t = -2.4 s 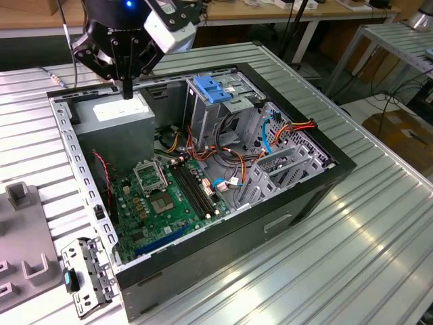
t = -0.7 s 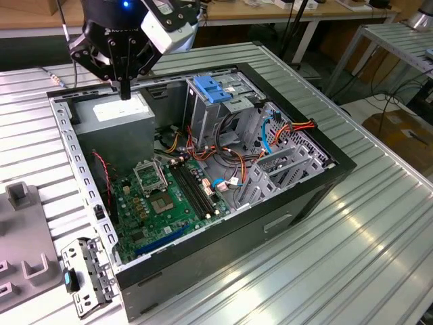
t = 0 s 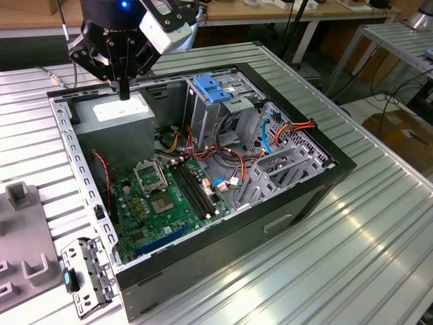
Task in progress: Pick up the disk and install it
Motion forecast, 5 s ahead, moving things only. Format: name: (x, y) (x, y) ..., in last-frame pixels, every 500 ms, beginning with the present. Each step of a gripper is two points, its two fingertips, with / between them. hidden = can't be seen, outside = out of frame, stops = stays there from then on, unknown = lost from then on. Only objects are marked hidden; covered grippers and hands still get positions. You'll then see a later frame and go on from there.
gripper: (126, 99)/(125, 99) (125, 99)/(124, 99) (124, 100)/(123, 100) (122, 100)/(122, 100) (121, 100)/(120, 100) (119, 101)/(119, 101) (117, 101)/(117, 101) (115, 102)/(115, 102) (113, 102)/(112, 102) (110, 103)/(110, 103) (107, 103)/(107, 103)

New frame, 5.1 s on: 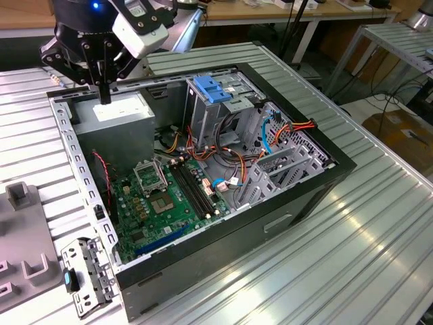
gripper: (107, 103)/(106, 104) (105, 104)/(104, 104) (101, 105)/(101, 105) (98, 105)/(98, 105) (96, 106)/(95, 106) (93, 107)/(92, 107) (90, 107)/(90, 107) (87, 108)/(87, 108) (84, 108)/(84, 108) (81, 109)/(81, 109) (78, 110)/(77, 110)

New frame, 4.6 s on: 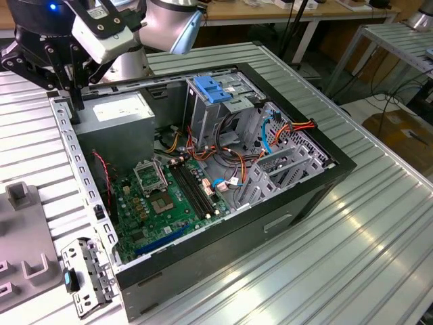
gripper: (80, 109)/(80, 109) (77, 110)/(77, 110) (74, 111)/(74, 111) (71, 111)/(70, 111) (66, 112)/(66, 112) (62, 113)/(62, 113) (58, 114)/(58, 114) (54, 115)/(54, 115) (50, 116)/(49, 116) (45, 117)/(44, 117) (39, 118)/(39, 119)

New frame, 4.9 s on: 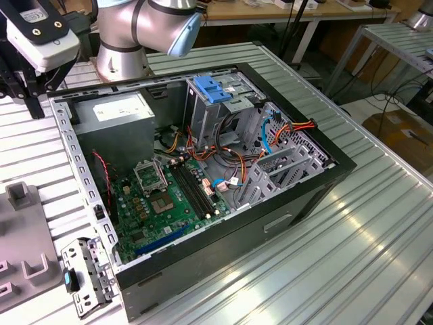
gripper: (40, 118)/(39, 118) (36, 119)/(35, 119) (26, 121)/(25, 121) (11, 124)/(10, 124) (1, 125)/(0, 125) outside outside outside outside outside outside

